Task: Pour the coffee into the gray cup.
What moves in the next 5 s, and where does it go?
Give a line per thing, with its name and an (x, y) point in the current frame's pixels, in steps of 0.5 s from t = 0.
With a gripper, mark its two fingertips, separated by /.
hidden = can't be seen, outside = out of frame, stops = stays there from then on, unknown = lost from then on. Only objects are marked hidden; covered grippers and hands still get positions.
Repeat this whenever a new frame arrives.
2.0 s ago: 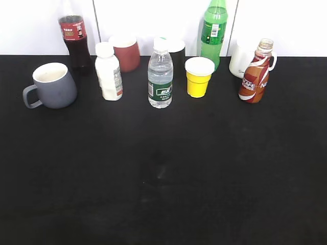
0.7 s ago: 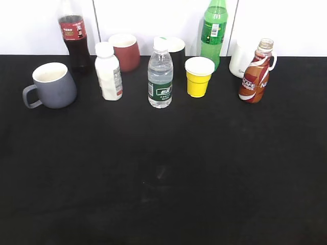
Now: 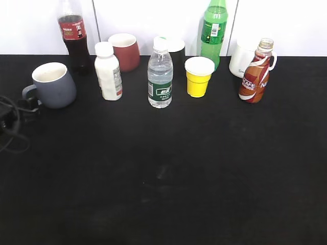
gray mug: (53, 86) (54, 85) (54, 83) (71, 91) (91, 101) (110, 111) stops
Nescafe coffee bottle: (256, 74) (256, 74) (256, 74) (256, 74) (256, 74) (256, 74) (256, 73) (257, 73) (258, 71) (260, 68) (262, 65)
robot's left gripper: (10, 104)/(33, 102) (15, 98)/(35, 96) (16, 89)/(36, 87) (39, 79)/(40, 79) (32, 77)/(34, 78) (92, 90)/(93, 91) stops
robot's right gripper: outside outside outside outside outside outside outside (265, 91)/(294, 88) (249, 89)/(275, 88) (240, 79)/(263, 78) (240, 73)/(258, 73)

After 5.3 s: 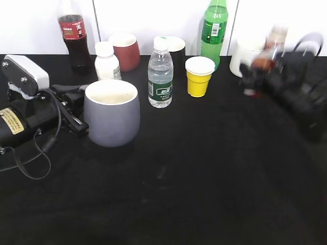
gray mug: (111, 112) (116, 120) (122, 128) (123, 131) (125, 134) stops
Nescafe coffee bottle: (264, 63) (212, 61) (159, 59) (159, 62) stops
robot's left gripper: (92, 90)/(94, 91) (97, 93)/(99, 95) (108, 99)/(109, 101) (114, 100)/(115, 102) stops
robot's right gripper: (246, 67)/(265, 65) (160, 51)/(178, 32) (151, 71)/(157, 42) (153, 66)/(153, 37) (154, 64)/(152, 36) (155, 64)/(152, 36) (155, 60)/(153, 32) stops

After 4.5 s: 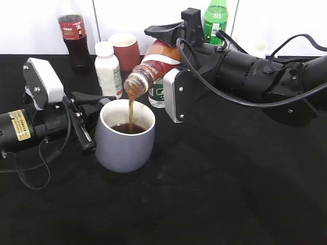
gray mug: (125, 135) (125, 136) (125, 136) (125, 136) (125, 136) (125, 137) (125, 135) (122, 129) (76, 89) (46, 76) (58, 78)
Nescafe coffee bottle: (158, 62) (158, 63) (158, 63) (158, 63) (158, 63) (158, 63) (158, 60) (159, 50) (163, 28) (171, 19) (172, 18)
robot's left gripper: (114, 102)/(116, 104) (114, 102)/(116, 104) (114, 102)/(116, 104) (114, 102)/(116, 104) (114, 102)/(116, 104) (114, 102)/(116, 104) (114, 103)/(116, 105) (110, 98)/(112, 100) (48, 76)/(51, 76) (17, 68)/(20, 68) (38, 73)/(41, 73)
robot's right gripper: (155, 59)/(152, 31) (155, 59)/(152, 31) (156, 59)/(152, 31) (156, 58)/(152, 31) (156, 58)/(151, 31) (156, 57)/(151, 31) (156, 57)/(151, 31) (149, 59)/(158, 29) (142, 45)/(160, 20) (147, 34)/(168, 18) (148, 34)/(170, 18)

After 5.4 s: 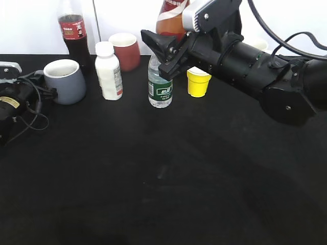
Nescafe coffee bottle: (172, 18) (173, 18) (219, 32) (251, 50) (247, 64) (245, 71) stops
robot's left gripper: (40, 75)/(44, 75) (24, 85)/(39, 85) (34, 81)/(51, 84) (47, 81)/(65, 85) (46, 81)/(64, 85) (46, 81)/(64, 85) (30, 145)/(54, 147) outside outside stops
robot's right gripper: (148, 34)/(170, 18) (149, 34)/(170, 18) (170, 58)/(191, 50) (240, 53)/(261, 48) (230, 72)/(247, 68) (236, 82)/(259, 79) (287, 109)/(317, 105) outside outside stops

